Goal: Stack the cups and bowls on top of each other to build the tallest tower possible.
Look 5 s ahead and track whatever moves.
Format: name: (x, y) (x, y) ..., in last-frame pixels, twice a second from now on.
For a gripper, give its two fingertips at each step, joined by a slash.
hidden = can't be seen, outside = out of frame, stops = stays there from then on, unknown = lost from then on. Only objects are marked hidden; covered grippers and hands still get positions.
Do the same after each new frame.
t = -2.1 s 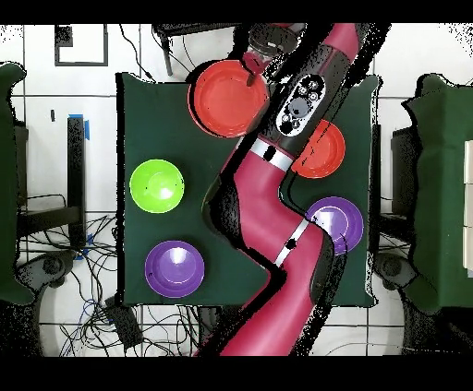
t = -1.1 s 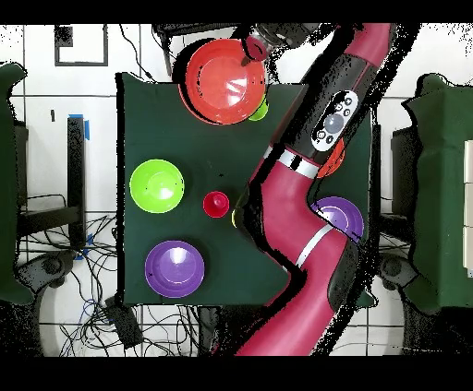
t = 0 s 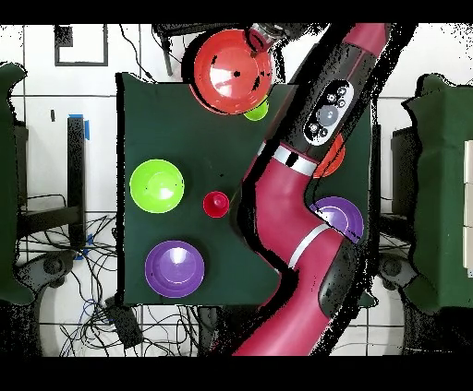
large red bowl: (233, 72) (242, 74) (247, 76) (248, 78) (241, 82) (236, 83) (235, 84) (237, 82) (241, 80) (248, 79) (254, 77)
gripper: (255, 53)/(255, 53) (264, 58)/(264, 58) (272, 62)/(272, 62) (274, 65)/(274, 65) (266, 72)/(266, 72) (262, 74)/(262, 74) (260, 76)/(260, 76) (262, 72)/(262, 72) (265, 70)/(265, 70) (270, 66)/(270, 66) (273, 61)/(273, 61)

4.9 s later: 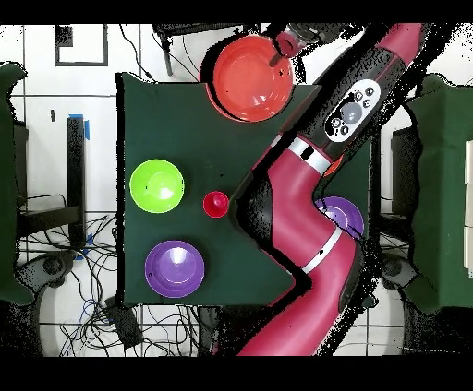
large red bowl: (253, 78) (257, 73) (261, 67) (264, 63) (268, 65) (270, 69) (267, 73) (261, 79) (260, 81) (259, 82) (256, 87)
gripper: (272, 62)/(272, 62) (274, 58)/(274, 58) (279, 47)/(279, 47) (284, 40)/(284, 40) (288, 44)/(288, 44) (291, 51)/(291, 51) (288, 54)/(288, 54) (281, 62)/(281, 62) (280, 65)/(280, 65) (279, 66)/(279, 66) (275, 73)/(275, 73)

